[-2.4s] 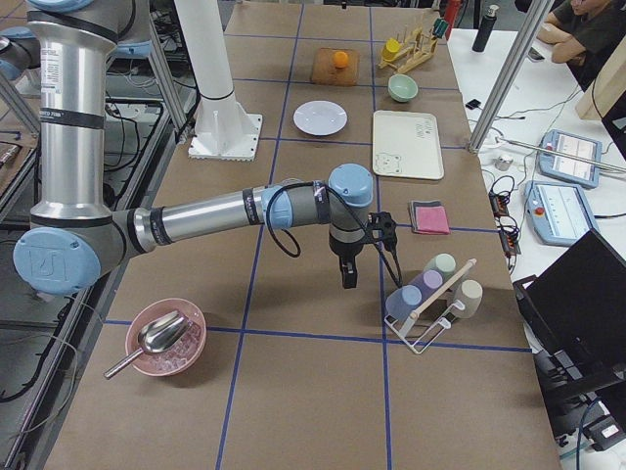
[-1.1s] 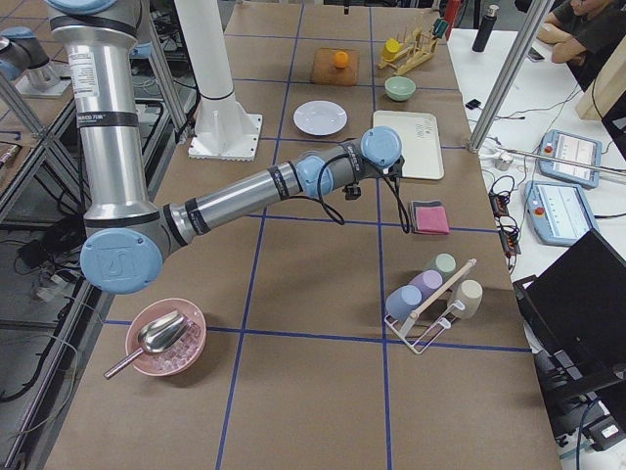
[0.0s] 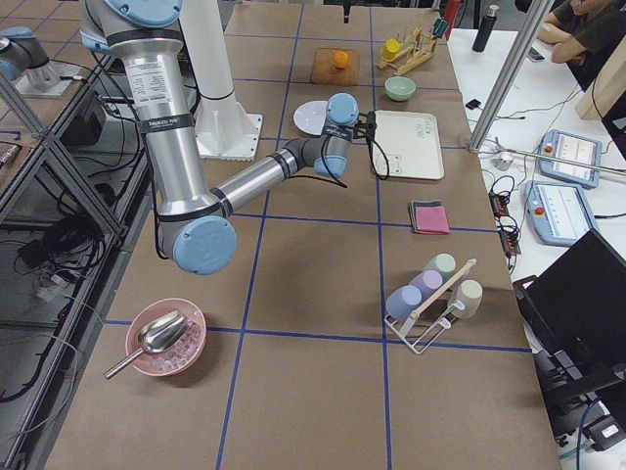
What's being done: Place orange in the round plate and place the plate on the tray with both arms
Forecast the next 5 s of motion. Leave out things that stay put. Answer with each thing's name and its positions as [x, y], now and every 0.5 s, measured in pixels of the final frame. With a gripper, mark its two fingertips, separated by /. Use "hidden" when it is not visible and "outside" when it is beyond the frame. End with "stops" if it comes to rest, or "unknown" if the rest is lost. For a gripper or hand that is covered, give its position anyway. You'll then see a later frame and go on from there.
orange: [340, 60] [340, 60] [340, 60] [340, 60] [341, 60] [342, 61] [345, 67] [335, 83] [326, 99] [322, 109] [319, 116]
left gripper: [334, 137]/[335, 132] [326, 130]/[327, 123] [320, 124]/[321, 117] [319, 124]/[320, 117] [318, 125]/[319, 117] [317, 125]/[318, 117] [321, 128]/[322, 120] [318, 130]/[319, 122] [316, 132]/[317, 125] [314, 132]/[315, 126] [312, 132]/[313, 128]
right gripper: [346, 23]/[346, 20] [346, 39]/[346, 34] [346, 53]/[346, 47] [344, 61]/[344, 54] [345, 63]/[345, 56] [346, 65]/[346, 58] [350, 72]/[350, 64] [341, 88]/[341, 80] [332, 103]/[332, 96] stops

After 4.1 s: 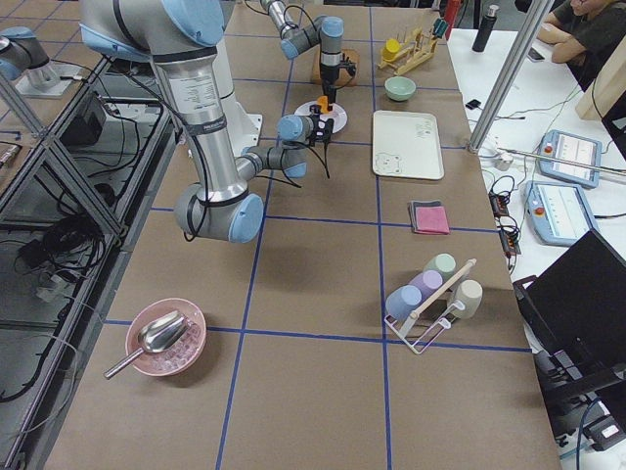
orange: [324, 104] [321, 111] [318, 118] [319, 114] [320, 110] [323, 105] [340, 98] [363, 106] [389, 119] [410, 131] [408, 133]
white round plate: [320, 117] [320, 117] [320, 117] [321, 115] [323, 112] [326, 109] [340, 102] [361, 110] [384, 124] [404, 136] [405, 138]
left gripper: [315, 132]/[316, 125] [313, 132]/[314, 127] [311, 132]/[312, 128] [312, 127]/[313, 123] [313, 122]/[314, 118] [316, 116]/[317, 113] [329, 109]/[330, 105] [347, 114]/[349, 110] [368, 123]/[370, 120] [386, 132]/[388, 129] [387, 136]/[389, 131]
right gripper: [330, 108]/[330, 101] [332, 106]/[332, 99] [335, 105]/[335, 98] [336, 98]/[336, 91] [338, 90]/[338, 84] [340, 82]/[340, 76] [346, 67]/[346, 62] [349, 60]/[349, 55] [351, 56]/[351, 52] [353, 53]/[353, 49] [354, 51]/[354, 47]

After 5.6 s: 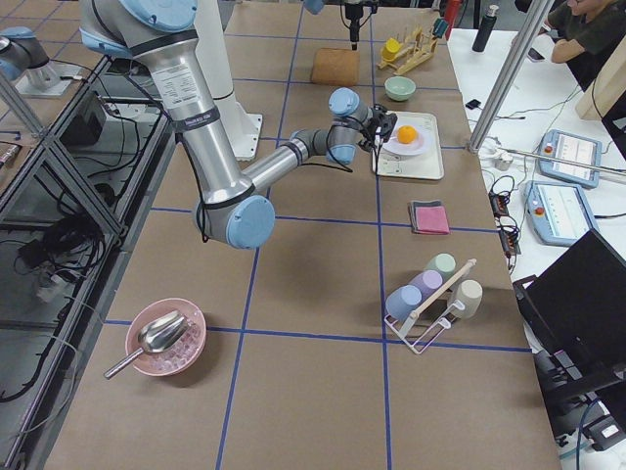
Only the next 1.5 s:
left gripper: [387, 140]/[390, 134] [390, 167]/[392, 163] [386, 202]/[387, 198] [364, 256]/[364, 252]
right gripper: [354, 50]/[354, 46] [353, 29]/[353, 26] [352, 15]/[352, 12] outside

